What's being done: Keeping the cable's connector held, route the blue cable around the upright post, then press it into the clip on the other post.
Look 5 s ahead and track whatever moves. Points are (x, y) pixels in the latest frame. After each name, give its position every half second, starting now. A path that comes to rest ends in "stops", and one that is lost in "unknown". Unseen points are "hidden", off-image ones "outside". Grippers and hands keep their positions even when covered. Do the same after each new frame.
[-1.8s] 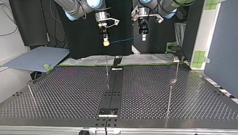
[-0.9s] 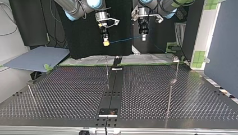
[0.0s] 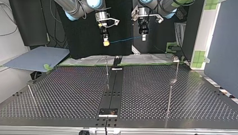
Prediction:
blue cable: (134, 38) (134, 38) (134, 38) (134, 38) (135, 39) (136, 40) (136, 41) (139, 50) (144, 62) (149, 74) (158, 79)
robot's left gripper: (143, 39) (143, 39) (143, 39) (143, 39) (144, 40) (145, 39) (146, 39) (149, 41) (156, 51) (167, 64) (181, 80)
robot's right gripper: (106, 43) (106, 43) (106, 43) (106, 43) (107, 43) (108, 41) (107, 42) (109, 49) (111, 59) (115, 67) (116, 73)

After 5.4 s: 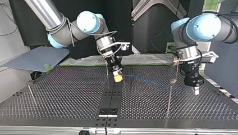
blue cable: (165, 83) (166, 93) (162, 94) (159, 91) (157, 89) (156, 87) (155, 85) (154, 83) (153, 81) (152, 80) (151, 79)
robot's left gripper: (197, 93) (198, 106) (188, 103) (180, 102) (175, 100) (173, 99) (173, 99) (170, 96) stops
robot's right gripper: (119, 77) (120, 88) (121, 87) (120, 86) (120, 82) (119, 79) (119, 75) (119, 67) (118, 61) (117, 56) (113, 50)

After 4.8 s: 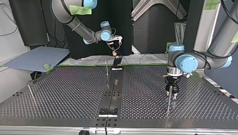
robot's left gripper: (171, 96) (172, 96) (172, 96) (173, 96) (175, 96) (178, 97) (179, 97) (179, 96) (178, 95) (175, 95) (174, 91)
robot's right gripper: (115, 52) (110, 46) (106, 44) (102, 47) (103, 48) (100, 47) (99, 46) (95, 45) (94, 43) stops

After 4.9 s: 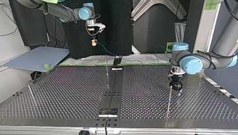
robot's left gripper: (175, 92) (170, 86) (167, 80) (163, 75) (163, 72) (167, 77) (170, 81) (175, 79) (175, 74) (175, 69) (176, 67)

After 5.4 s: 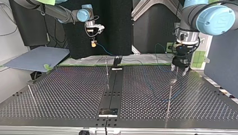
robot's left gripper: (179, 71) (181, 76) (177, 80) (180, 91) (184, 96) (179, 90) (174, 88) (174, 86) (173, 83) (174, 80) (178, 79)

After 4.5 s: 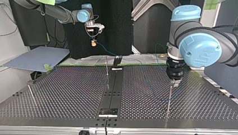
robot's left gripper: (174, 80) (178, 79) (176, 81) (157, 82) (147, 80) (147, 83) (148, 87) (148, 89) (151, 87) (149, 83) (146, 79)

